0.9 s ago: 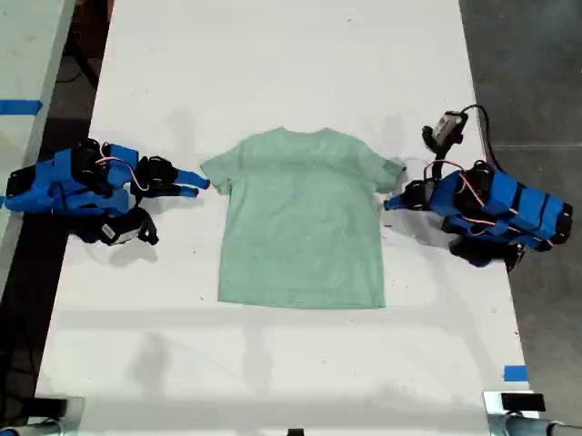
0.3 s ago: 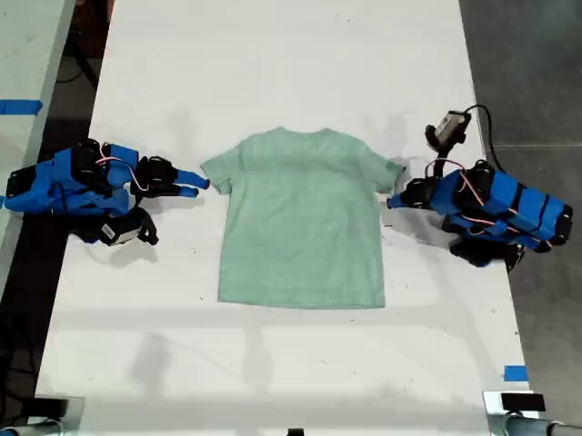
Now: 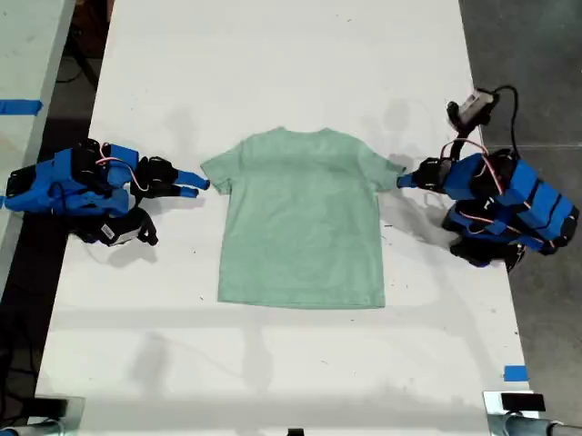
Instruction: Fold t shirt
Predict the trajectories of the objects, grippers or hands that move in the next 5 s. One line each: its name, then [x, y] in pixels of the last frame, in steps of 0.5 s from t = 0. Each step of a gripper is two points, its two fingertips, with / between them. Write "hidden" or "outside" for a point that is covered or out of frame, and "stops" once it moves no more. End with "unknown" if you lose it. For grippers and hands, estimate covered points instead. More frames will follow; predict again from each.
robot's right gripper: [398, 183]/[399, 184] [406, 137]/[422, 141] [404, 174]/[421, 177] [398, 160]/[399, 160] [340, 169]/[341, 169] [313, 208]/[337, 199] [366, 144]/[370, 144] [395, 189]/[396, 189] [391, 216]/[392, 216] stops

